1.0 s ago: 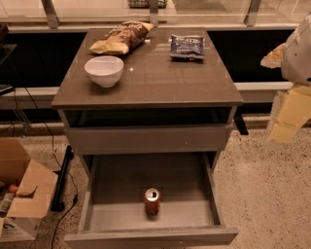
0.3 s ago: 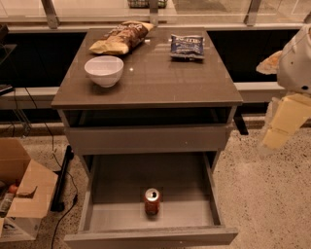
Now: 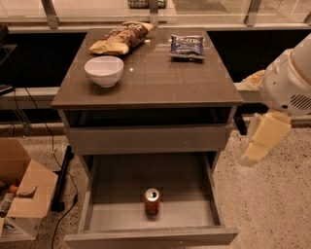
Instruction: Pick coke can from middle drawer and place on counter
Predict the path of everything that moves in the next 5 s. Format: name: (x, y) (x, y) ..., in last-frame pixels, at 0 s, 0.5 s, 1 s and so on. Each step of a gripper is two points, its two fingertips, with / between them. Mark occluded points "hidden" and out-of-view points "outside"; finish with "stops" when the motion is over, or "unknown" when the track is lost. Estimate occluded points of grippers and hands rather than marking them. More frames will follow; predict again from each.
robot gripper with yellow fingers: (245, 163)/(239, 86) (224, 176)/(223, 103) (215, 179)/(220, 107) (191, 195)/(204, 129) (170, 209)/(188, 153) (166, 212)/(184, 161) (160, 212)/(180, 166) (154, 210)/(176, 169) (147, 207)/(168, 173) (142, 206)/(159, 180) (140, 208)/(153, 188)

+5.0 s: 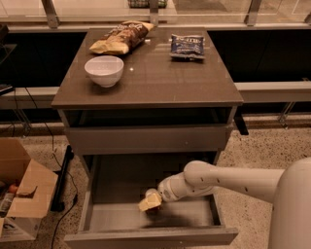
red coke can: (152, 202) (151, 202) (152, 203) (161, 192) (175, 176) (193, 149) (204, 130) (205, 111) (195, 86) (179, 66) (167, 56)
robot gripper with yellow fingers: (140, 208)/(153, 188) (139, 207)/(145, 195) (140, 206)/(144, 196) (149, 194)/(154, 184) (164, 178)/(169, 165) (183, 151)/(189, 136) (192, 133)/(198, 116) (193, 115)/(199, 97) (183, 89)/(190, 72) (167, 67)/(172, 53) (155, 55)/(160, 43)

